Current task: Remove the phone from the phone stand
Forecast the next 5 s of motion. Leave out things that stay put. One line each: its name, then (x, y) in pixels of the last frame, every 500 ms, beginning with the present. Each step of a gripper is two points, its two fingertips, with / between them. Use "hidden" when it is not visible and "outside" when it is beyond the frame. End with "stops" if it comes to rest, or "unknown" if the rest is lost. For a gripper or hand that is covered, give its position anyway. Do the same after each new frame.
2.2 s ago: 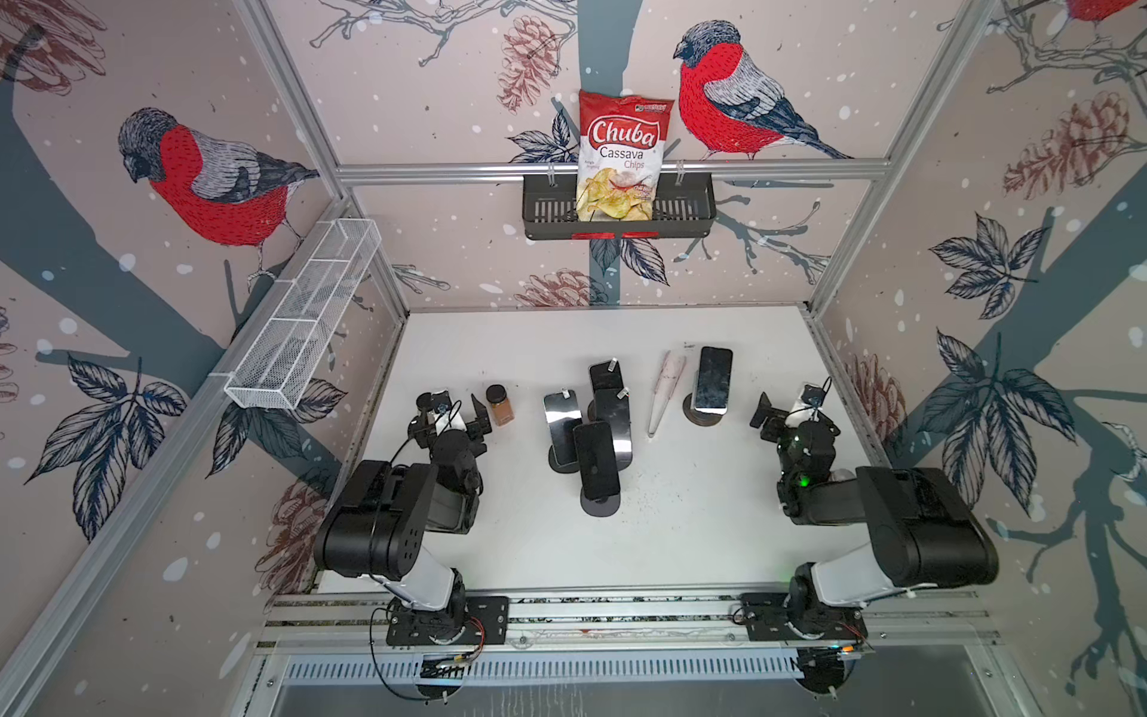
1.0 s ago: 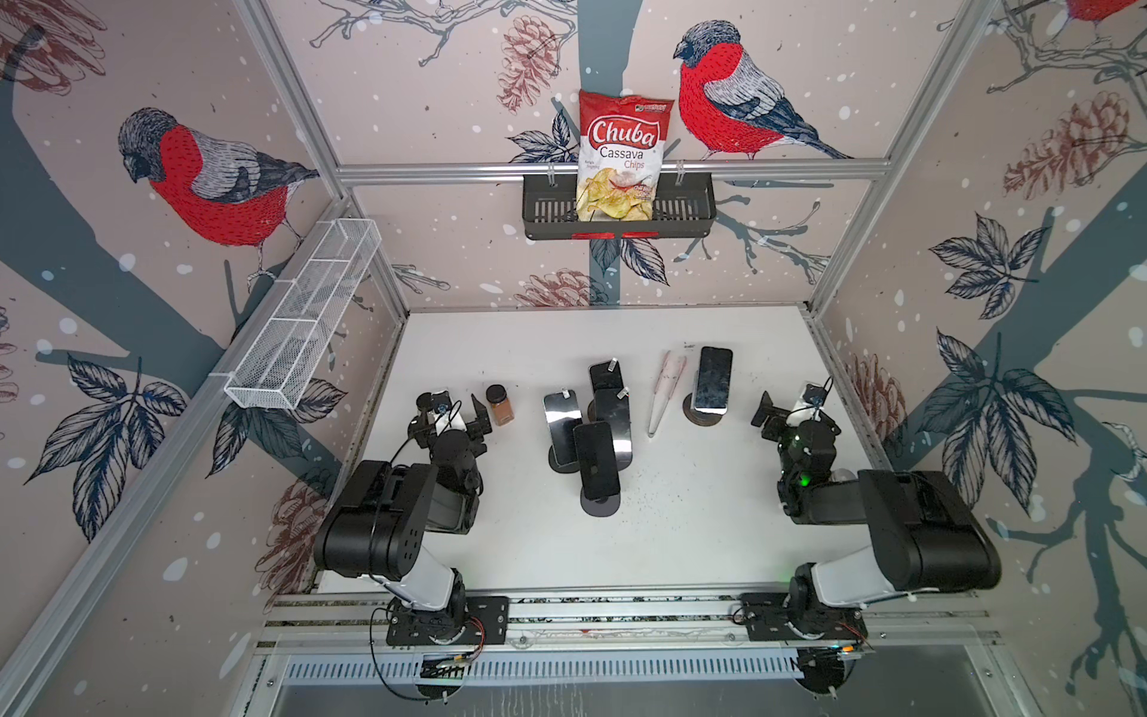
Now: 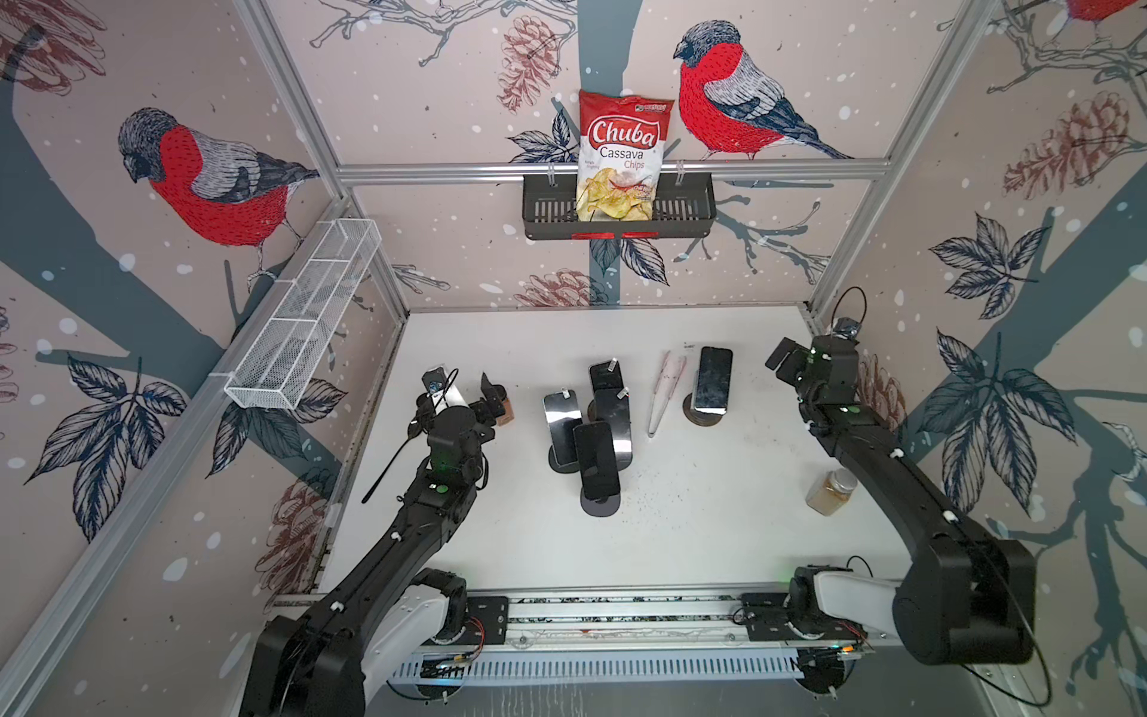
black phone: (597, 461) (597, 461) (597, 461) (597, 461) (597, 461) (597, 461) (597, 461) (597, 461) (597, 461) (593, 457) (564, 454)
robot's left gripper: (438, 392)/(484, 376) (484, 405)/(528, 393) (518, 423)/(565, 410) (547, 445)/(595, 432) (563, 449)/(609, 435) (570, 457)/(616, 444) (571, 459)/(615, 447) (574, 459)/(615, 450) (578, 458)/(612, 451) (577, 454)/(612, 446) (537, 452)/(574, 442)
robot's right gripper: (781, 344)/(825, 366) (723, 358)/(767, 370) (703, 378)/(747, 385) (703, 390)/(748, 397) (699, 396)/(743, 403) (697, 402)/(740, 408) stops

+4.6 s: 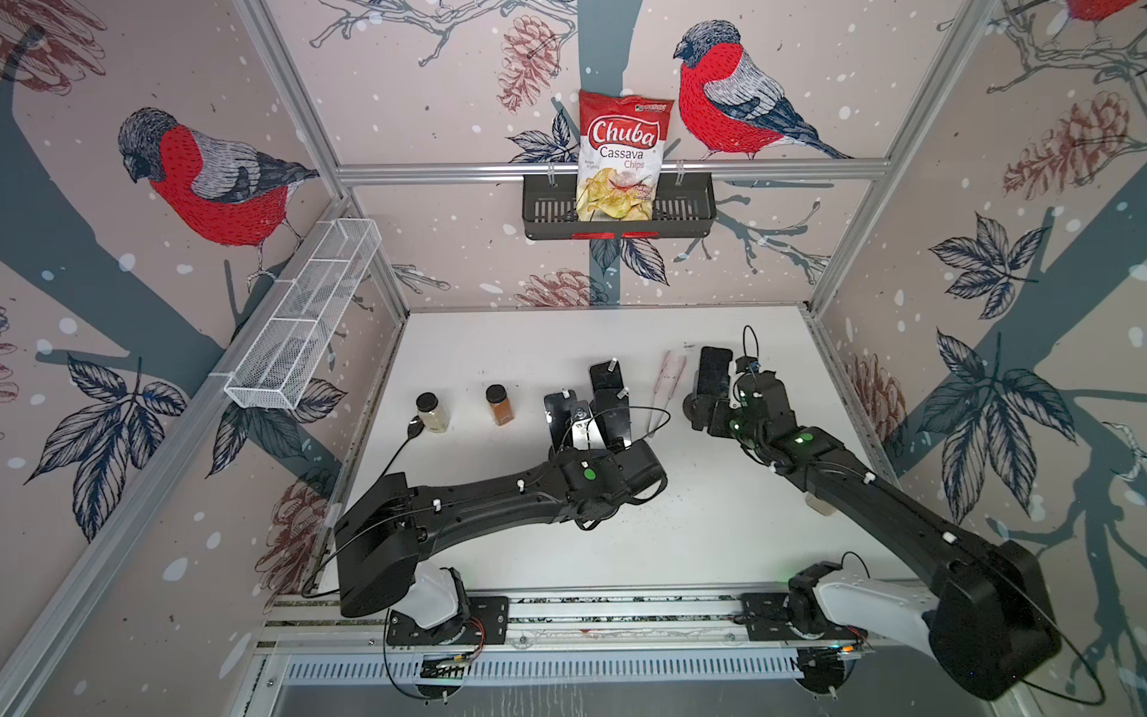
black phone: (591, 455) (557, 454) (507, 462) (514, 468) stops
robot's left gripper: (574, 451)/(610, 443) (520, 456)/(557, 446) (483, 472)/(518, 460) (497, 467)/(531, 461) (504, 469)/(537, 465) (507, 469)/(539, 464) (509, 466)/(540, 462) (504, 467)/(541, 462) (501, 463)/(541, 457) (498, 458)/(539, 451) (511, 446)/(550, 438)
robot's right gripper: (691, 404)/(733, 409) (690, 402)/(731, 407) (687, 402)/(728, 407) (686, 403)/(728, 408) (685, 404)/(727, 409) (685, 404)/(727, 409) (686, 402)/(727, 407) (685, 403)/(726, 408) (682, 404)/(724, 409) (653, 428)/(694, 423) (615, 462)/(655, 447)

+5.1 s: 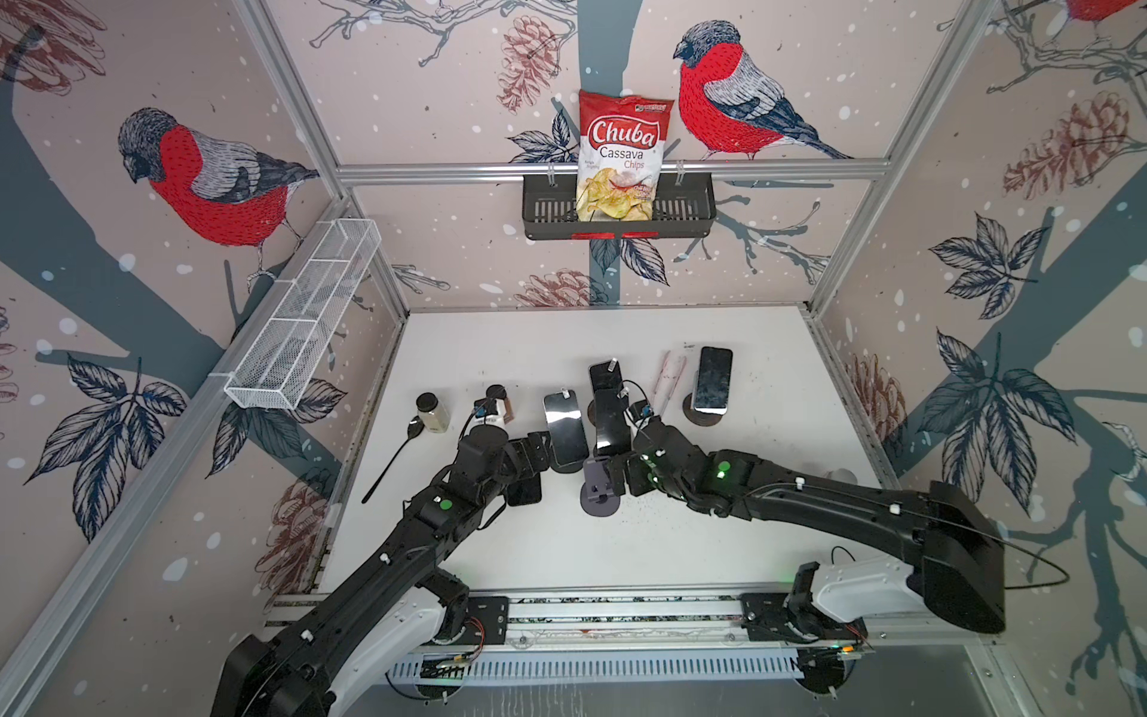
purple-grey phone stand: (600, 486) (600, 486) (600, 486) (605, 487) (639, 486) (701, 457) (733, 429) (756, 403) stops
robot's left gripper: (509, 444)/(548, 435) (506, 447)/(544, 437) (509, 449)/(548, 441) (512, 449)/(550, 442) (513, 447)/(552, 440) (512, 437)/(551, 430) (501, 430)/(541, 421) (500, 427)/(541, 418) (501, 422)/(543, 413) (492, 428)/(534, 416) (492, 426)/(536, 410)
robot's right gripper: (605, 466)/(646, 451) (580, 470)/(625, 455) (578, 470)/(613, 459) (585, 475)/(612, 466) (619, 473)/(646, 465) (693, 435)/(721, 438) (748, 402)/(775, 410) (753, 382)/(778, 392) (748, 377)/(782, 389) (749, 357)/(791, 375) (691, 384)/(735, 391)

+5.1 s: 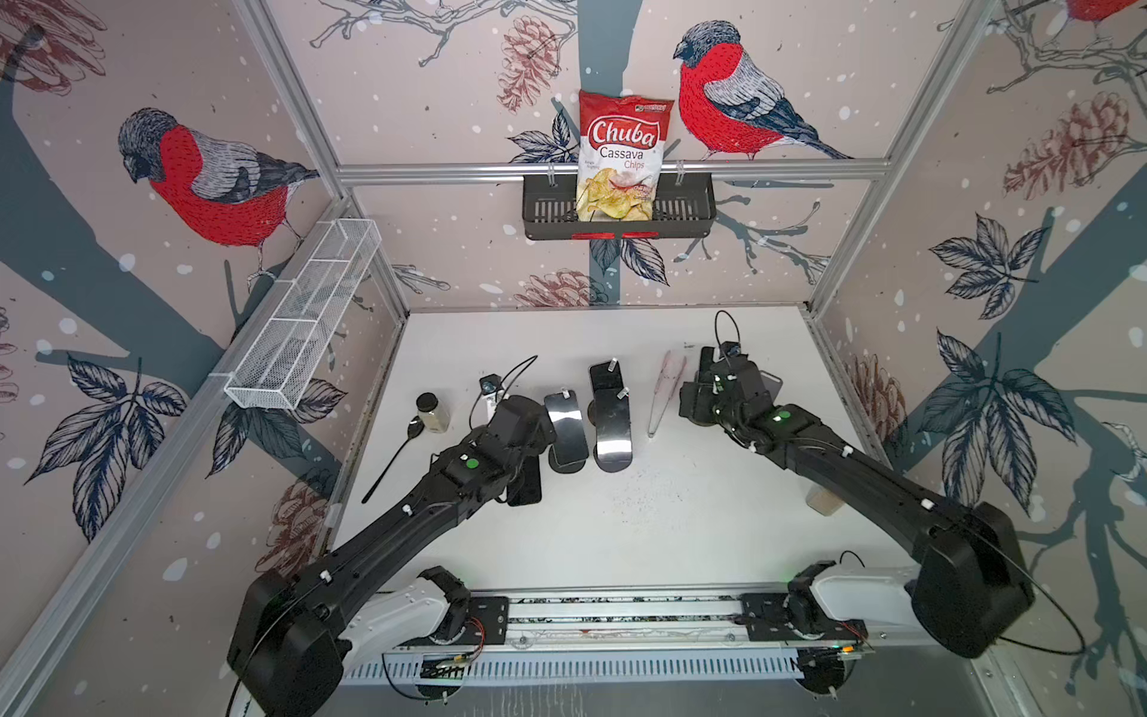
glossy black phone: (565, 427) (565, 427) (565, 427) (565, 427) (565, 427) (565, 427) (561, 421) (543, 437) (533, 454) (532, 468) (536, 479)
robot's left gripper: (500, 427)/(544, 413) (525, 423)/(567, 410) (541, 414)/(583, 402) (543, 420)/(582, 409) (546, 421)/(577, 412) (545, 417)/(577, 409) (543, 406)/(577, 399) (524, 421)/(559, 414) (495, 436)/(530, 429) (515, 456)/(548, 451) (518, 462)/(551, 457)
robot's right gripper: (682, 391)/(726, 396) (675, 402)/(719, 405) (675, 405)/(719, 407) (673, 408)/(716, 410) (672, 409)/(715, 411) (671, 409)/(714, 411) (671, 409)/(714, 411) (665, 410)/(707, 411) (661, 411)/(703, 411) (648, 410)/(690, 406) (606, 418)/(647, 404)

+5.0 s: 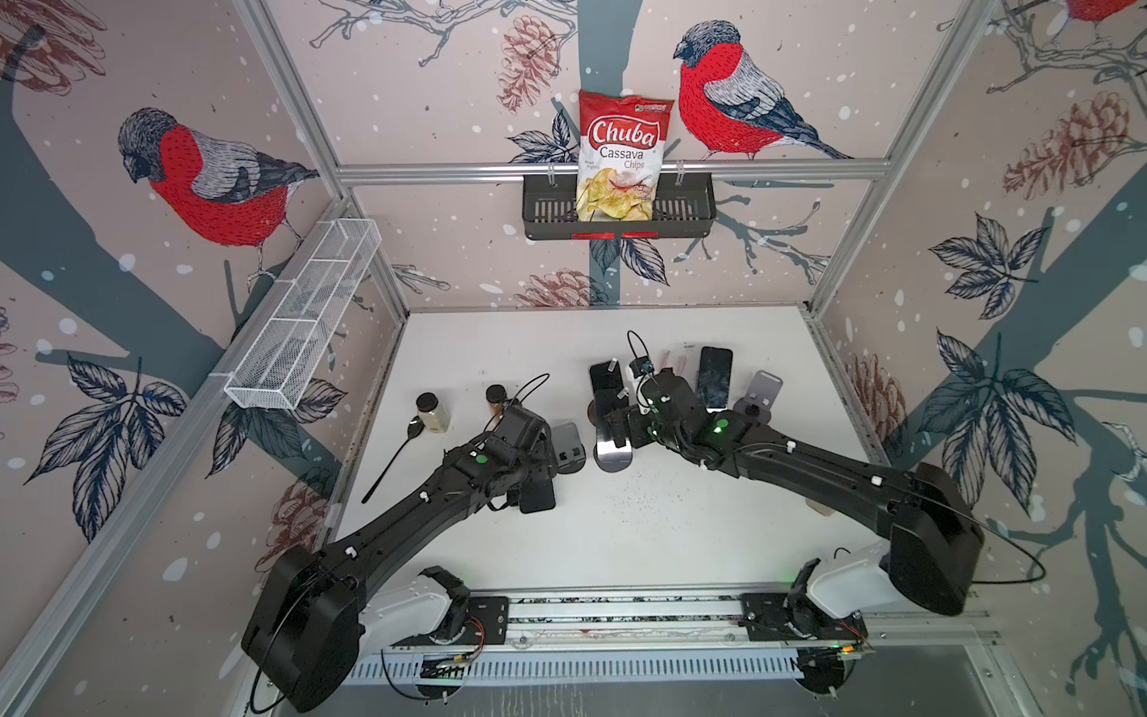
glossy black phone: (536, 479) (566, 495) (624, 480) (657, 486) (668, 486) stops
robot's left gripper: (518, 462)/(551, 457) (552, 475)/(585, 473) (610, 461)/(645, 462) (654, 467)/(689, 468) (652, 477)/(685, 476) (649, 478)/(682, 476) (647, 479)/(684, 477) (641, 472)/(678, 473) (645, 463)/(686, 468) (622, 439)/(666, 439) (543, 434)/(585, 421)
robot's right gripper: (606, 418)/(647, 404) (633, 389)/(678, 383) (695, 368)/(743, 374) (733, 364)/(780, 378) (739, 364)/(785, 379) (742, 362)/(787, 378) (740, 362)/(785, 377) (736, 363)/(780, 378) (729, 363)/(772, 378) (706, 366)/(749, 376) (661, 378)/(704, 377)

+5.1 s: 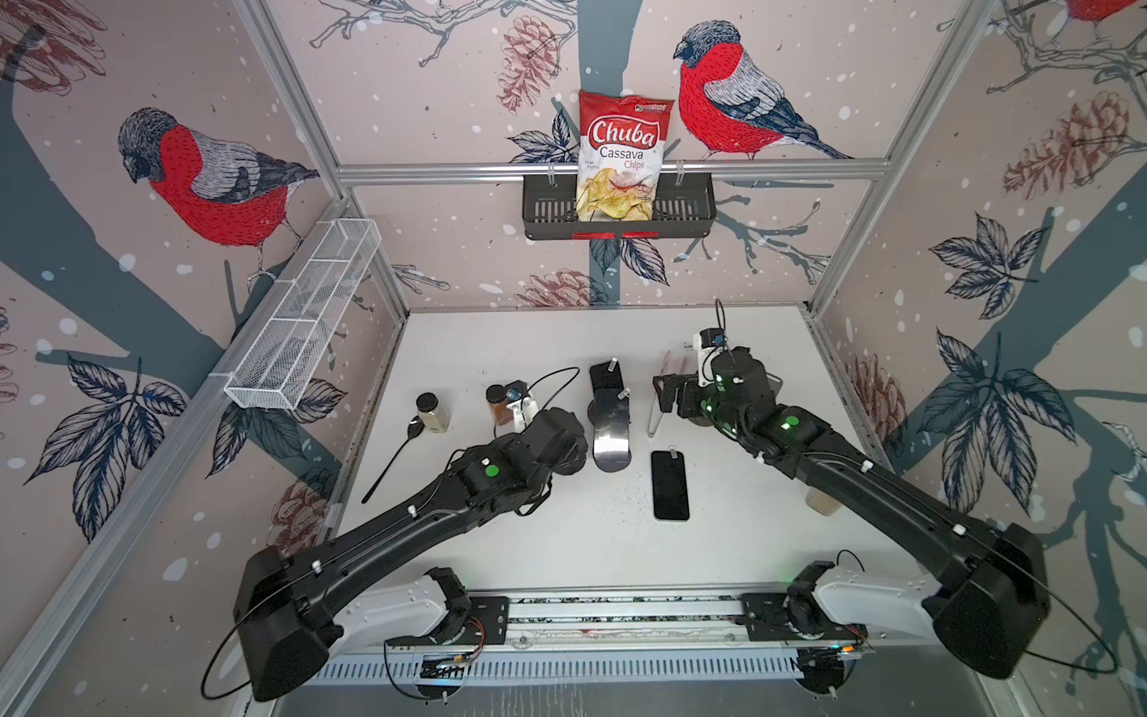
dark grey phone stand: (566, 448) (566, 448) (566, 448) (566, 448) (566, 448) (565, 448) (568, 410) (622, 367) (724, 342) (767, 371) (752, 410)
robot's left gripper: (533, 436)/(575, 421) (505, 436)/(546, 417) (504, 436)/(545, 417) (500, 434)/(541, 415) (500, 434)/(541, 416) (500, 435)/(541, 417) (497, 425)/(540, 409) (511, 420)/(556, 409) (542, 417)/(587, 413) (560, 410)/(605, 411) (578, 405)/(621, 407)
robot's right gripper: (654, 380)/(697, 377) (596, 405)/(636, 391) (546, 437)/(585, 416) (536, 446)/(575, 424) (541, 444)/(572, 428) (544, 441)/(567, 429) (540, 402)/(564, 392) (610, 334)/(636, 330) (719, 322)/(746, 327) (764, 351)/(791, 361) (748, 393)/(774, 403)

